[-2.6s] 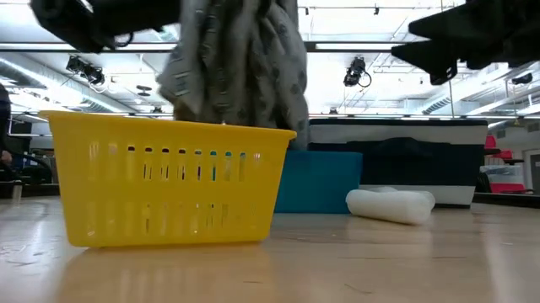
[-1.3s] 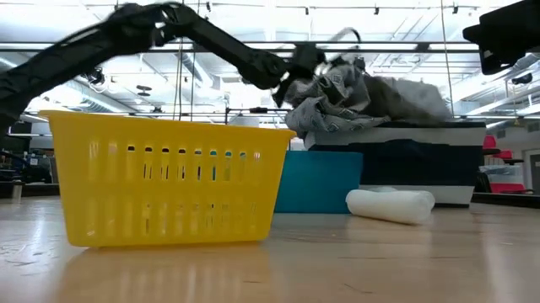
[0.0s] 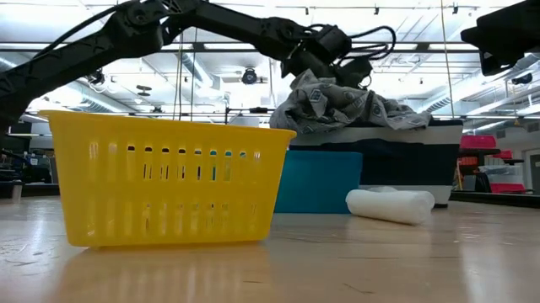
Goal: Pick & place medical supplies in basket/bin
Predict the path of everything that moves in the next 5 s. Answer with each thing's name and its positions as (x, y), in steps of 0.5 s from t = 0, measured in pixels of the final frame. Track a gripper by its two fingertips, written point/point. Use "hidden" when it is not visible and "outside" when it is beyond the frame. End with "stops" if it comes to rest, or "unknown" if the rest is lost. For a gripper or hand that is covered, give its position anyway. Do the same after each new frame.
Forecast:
robot's left gripper: (373, 126)/(379, 122) (369, 124)/(375, 123) (366, 101)/(373, 99) (386, 100)/(390, 99) (409, 64)/(409, 63) outside outside outside outside (225, 58)/(225, 58) (211, 132)/(213, 132)
robot's right gripper: (485, 3)/(468, 17) (485, 6)/(468, 20) (483, 8)/(467, 22) (481, 9)/(465, 22) (481, 15)/(466, 28) (481, 19)/(466, 32) (482, 33)/(467, 45) (482, 34)/(467, 46) (469, 37)/(457, 48) (431, 44)/(424, 55) (409, 64)/(404, 72)

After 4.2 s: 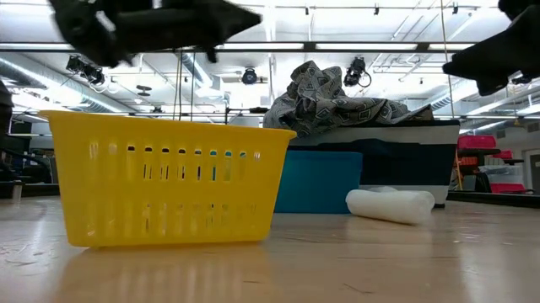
small white box: hidden hidden hidden hidden hidden hidden hidden hidden hidden (229, 99) (245, 44)
robot's left gripper: (258, 18)/(258, 18) (217, 98)/(217, 98) (209, 131)/(214, 130) (194, 142)/(209, 139) (187, 165)/(204, 160) (198, 178)/(214, 178) (191, 190)/(205, 192) (193, 192)/(200, 193) (182, 177)/(189, 180) (214, 123)/(221, 122) (277, 7)/outside
robot's right gripper: (454, 45)/(445, 55) (416, 55)/(411, 64) (411, 63)/(405, 72) (417, 61)/(409, 71) stops

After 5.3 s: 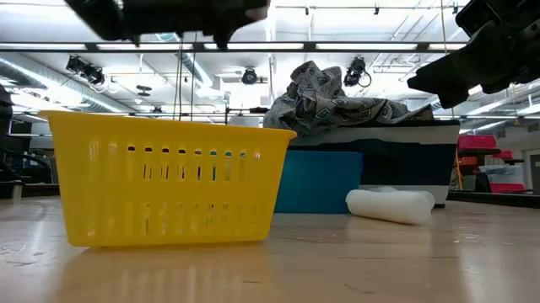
small white box: (257, 3) (227, 48) (227, 92) (248, 120) (263, 129) hidden hidden hidden hidden hidden hidden
robot's left gripper: (265, 10)/outside (223, 58)/(216, 47) (224, 116)/(220, 110) (254, 129)/(247, 121) (257, 154)/(243, 141) (265, 130)/(252, 116) (199, 137)/(186, 131) (184, 150)/(158, 150) (192, 167)/(155, 168) (194, 189)/(155, 192) (183, 199)/(162, 205)

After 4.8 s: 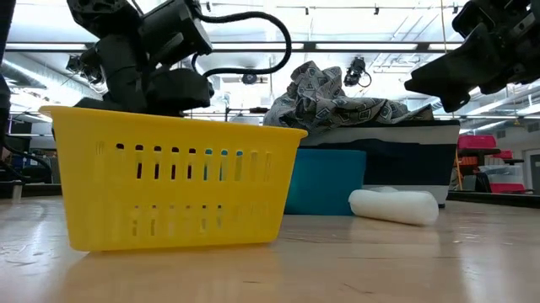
white packet with red print: hidden hidden hidden (209, 72) (251, 80) (267, 98) (266, 122) hidden hidden hidden hidden
robot's left gripper: (194, 195)/(162, 200) (169, 202)/(153, 206) (166, 175)/(152, 177) (207, 90)/(198, 85) (262, 68)/(256, 60) (265, 127)/(262, 121) (253, 148)/(250, 142) (253, 151)/(246, 140) (242, 125)/(227, 109) (160, 95)/(117, 68) (115, 117)/(51, 88)

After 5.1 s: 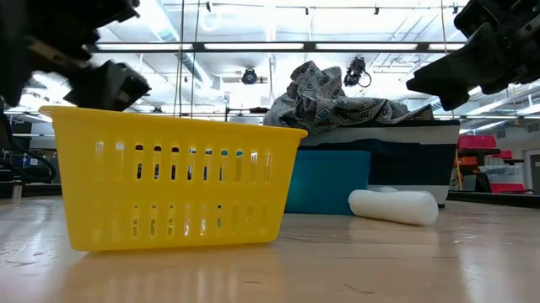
yellow plastic basket: (173, 180) (173, 180) (173, 180) (173, 180) (173, 180) (184, 180) stops
small wrapped bandage roll: hidden hidden hidden hidden hidden (32, 27) hidden hidden hidden (289, 84) (289, 132)
robot's left gripper: (98, 130)/(22, 100) (63, 92)/outside outside outside outside (37, 59)/outside outside outside outside (296, 95)/(298, 84) (289, 145)/(290, 141)
robot's right gripper: (416, 62)/(409, 72) (429, 82)/(419, 91) (439, 80)/(426, 90) (439, 78)/(426, 87) (439, 77)/(426, 87) (441, 76)/(428, 86) (442, 74)/(428, 85) (446, 73)/(431, 84) stops

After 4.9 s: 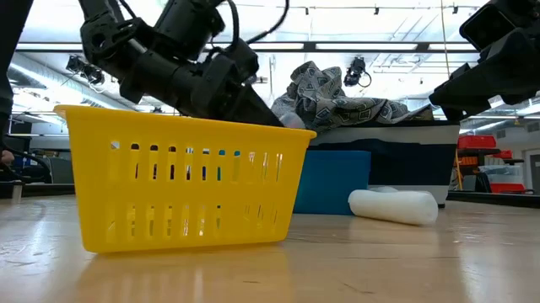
white gauze roll: hidden hidden hidden hidden hidden hidden hidden hidden (419, 113) (358, 69) (296, 24)
robot's left gripper: (289, 139)/(291, 134) (291, 148)/(293, 143) (297, 109)/(298, 98) outside outside outside outside outside outside outside (176, 55)/(154, 25)
robot's right gripper: (448, 74)/(433, 85) (448, 75)/(433, 86) (457, 114)/(444, 123) (446, 159)/(431, 164) (426, 182)/(418, 183) (412, 196)/(410, 195) (413, 199)/(413, 199) (443, 180)/(442, 181) (448, 106)/(445, 108) (440, 30)/(436, 34) outside

